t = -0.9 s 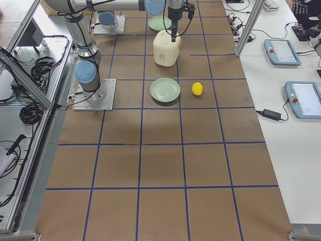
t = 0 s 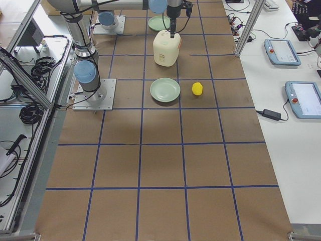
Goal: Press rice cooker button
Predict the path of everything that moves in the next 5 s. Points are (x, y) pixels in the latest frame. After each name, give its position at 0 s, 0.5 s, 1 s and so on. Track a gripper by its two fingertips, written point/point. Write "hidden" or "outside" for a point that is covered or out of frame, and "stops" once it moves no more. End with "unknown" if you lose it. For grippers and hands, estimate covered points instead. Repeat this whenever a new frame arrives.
robot gripper: (172, 38)/(172, 37) (169, 38)/(169, 37) (166, 40)/(166, 39) (165, 41)/(165, 40) (165, 43)/(165, 42) (165, 43)/(165, 42) (166, 41)/(166, 40) (167, 39)/(167, 38) (177, 38)/(177, 37) (180, 39)/(180, 38) (180, 41)/(180, 40)

